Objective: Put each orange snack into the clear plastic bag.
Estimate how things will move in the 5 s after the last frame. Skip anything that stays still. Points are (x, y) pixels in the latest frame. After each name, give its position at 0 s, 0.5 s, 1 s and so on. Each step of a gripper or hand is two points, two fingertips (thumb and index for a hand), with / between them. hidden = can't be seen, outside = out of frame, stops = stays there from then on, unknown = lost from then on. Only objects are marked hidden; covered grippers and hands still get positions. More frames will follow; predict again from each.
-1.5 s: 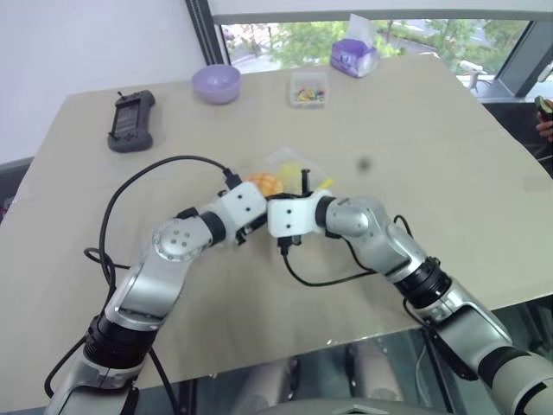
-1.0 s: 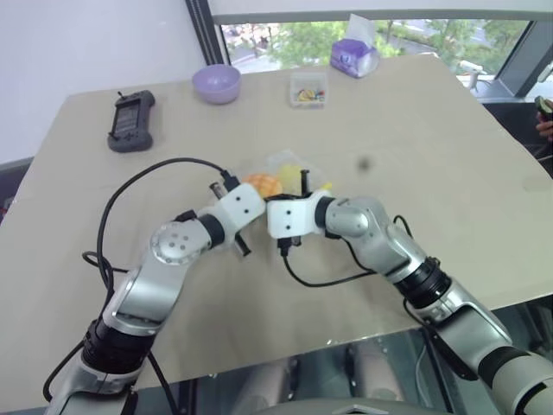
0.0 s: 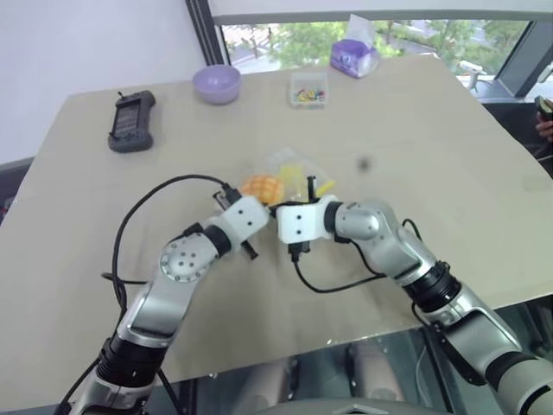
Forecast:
black smartphone: (545, 108) (545, 108) (545, 108) (545, 108) (545, 108) (545, 108) (546, 107) (544, 109) (543, 111) (540, 118) (540, 116)
right gripper: (268, 207)/(268, 214) (266, 206)/(267, 214) (265, 205)/(265, 215) (263, 204)/(264, 215) (261, 206)/(263, 215) (260, 207)/(262, 214) (258, 207)/(260, 214) (263, 207)/(263, 211) (263, 206)/(263, 211) (261, 198)/(261, 215) (259, 198)/(261, 221)
human hand: (547, 101)/(538, 116) (547, 101)/(538, 116) (547, 101)/(538, 116) (547, 101)/(538, 116) (547, 101)/(538, 116) (547, 101)/(538, 116) (548, 101)/(539, 116) (545, 102)/(537, 118) (545, 104)/(537, 119) (538, 109)/(532, 125) (538, 106)/(532, 123)

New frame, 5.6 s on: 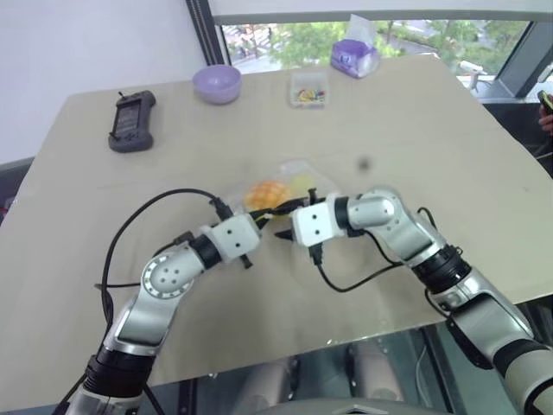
black smartphone: (547, 102) (548, 103) (548, 103) (548, 103) (548, 103) (548, 102) (548, 102) (547, 103) (541, 113) (536, 127) (537, 118)
right gripper: (270, 212)/(274, 234) (264, 204)/(268, 226) (263, 211)/(264, 219) (259, 206)/(262, 224) (258, 208)/(261, 224) (259, 212)/(262, 225) (260, 215)/(262, 227) (258, 216)/(262, 227) (258, 218)/(260, 224) (260, 217)/(261, 221) (271, 213)/(272, 217)
human hand: (550, 96)/(541, 111) (550, 97)/(542, 112) (550, 98)/(542, 112) (550, 98)/(542, 112) (550, 97)/(542, 112) (550, 97)/(543, 112) (551, 97)/(543, 112) (549, 99)/(542, 113) (538, 109)/(535, 123) (525, 120)/(526, 134) (533, 113)/(527, 128)

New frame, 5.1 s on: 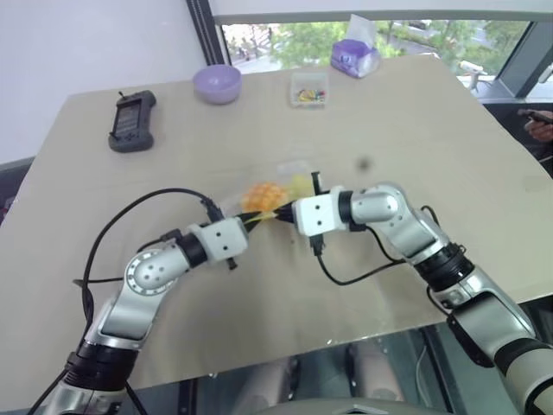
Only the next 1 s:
clear plastic zip bag: (273, 194) (265, 189) (260, 185)
orange bun: (264, 198) (257, 192) (252, 187)
left gripper: (260, 212)/(262, 217) (247, 206)/(248, 211) (236, 202)/(237, 207)
right gripper: (273, 212)/(274, 216) (289, 205)/(289, 209) (303, 198)/(303, 202)

